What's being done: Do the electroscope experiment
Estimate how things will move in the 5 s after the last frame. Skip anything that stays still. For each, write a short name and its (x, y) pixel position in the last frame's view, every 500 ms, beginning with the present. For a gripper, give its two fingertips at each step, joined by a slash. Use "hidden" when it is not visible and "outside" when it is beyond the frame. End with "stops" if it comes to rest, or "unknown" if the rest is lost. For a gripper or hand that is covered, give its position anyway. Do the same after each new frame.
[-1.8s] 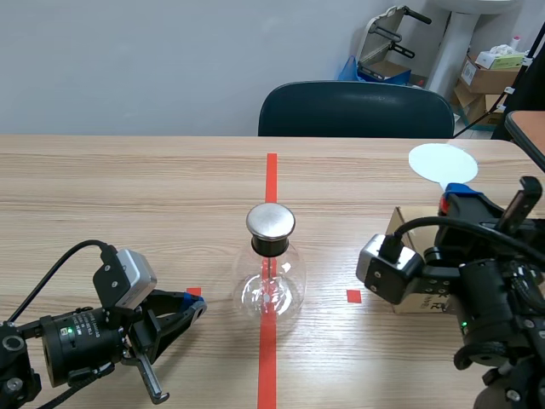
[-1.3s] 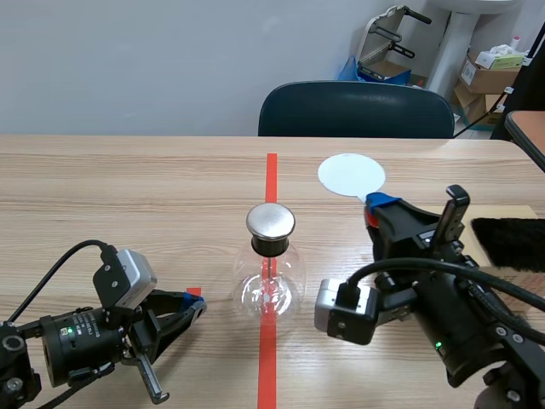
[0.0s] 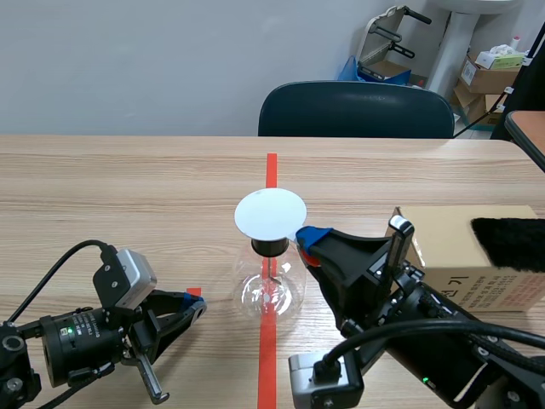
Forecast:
white plastic paddle with red handle tip: (278, 222) (312, 202) (356, 190) (401, 179) (428, 172) (428, 173) (429, 173) (454, 180) (474, 216) (466, 241) (460, 247)
robot's left gripper: (203, 305)/(203, 305) (203, 305)/(203, 305) (203, 305)/(203, 305) (203, 305)/(203, 305) (203, 305)/(203, 305) (203, 305)/(203, 305) (203, 305)/(203, 305) (203, 305)/(203, 305) (196, 302)/(196, 302) (146, 280)/(146, 280) (144, 311)/(144, 311)
robot's right gripper: (306, 245)/(306, 244) (335, 225)/(336, 224) (406, 201)/(407, 200) (436, 198)/(437, 197) (436, 198)/(436, 197) (436, 198)/(436, 197) (436, 198)/(436, 197) (461, 204)/(462, 203) (500, 247)/(501, 246) (476, 267)/(476, 266) (470, 279)/(471, 278)

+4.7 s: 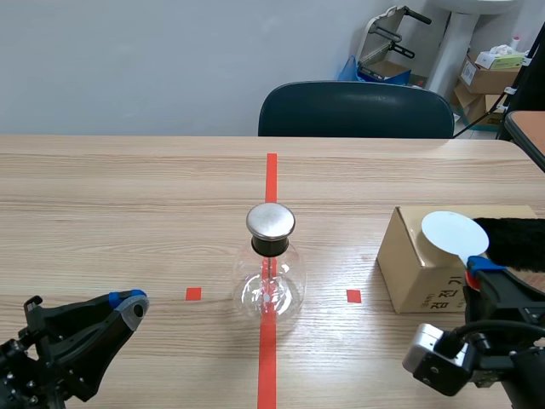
white plastic paddle with red handle tip: (460, 244) (459, 249) (459, 254) stops
robot's left gripper: (143, 298)/(143, 298) (113, 313)/(118, 328) (91, 316)/(97, 342) (107, 319)/(111, 354) (162, 313)/(167, 361) (150, 283)/(156, 324) (172, 287)/(182, 327) (172, 287)/(181, 327) (172, 287)/(181, 327) (172, 287)/(181, 327) (166, 317)/(175, 359)
robot's right gripper: (473, 270)/(474, 269) (470, 283)/(470, 282) (470, 283)/(471, 282) (458, 306)/(486, 258) (455, 311)/(492, 250) (455, 311)/(492, 250) (454, 311)/(492, 250) (455, 311)/(492, 250) (455, 311)/(492, 250) (455, 311)/(492, 250) (456, 311)/(497, 250)

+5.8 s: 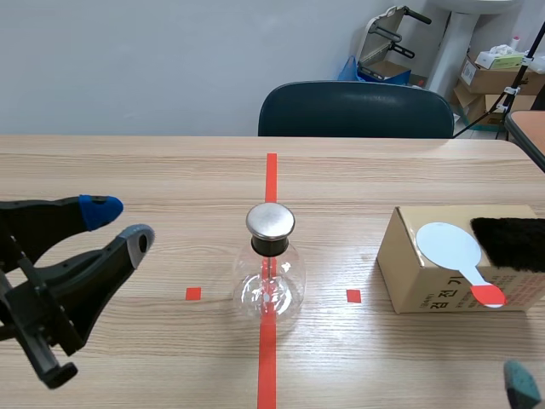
robot's left gripper: (121, 208)/(145, 227) (87, 198)/(116, 212) (108, 188)/(140, 200) (106, 196)/(143, 208) (96, 196)/(136, 210) stops
robot's right gripper: (515, 364)/outside (479, 272)/outside (417, 280)/(500, 210) (370, 314)/(434, 222) (374, 331)/(437, 238) stops

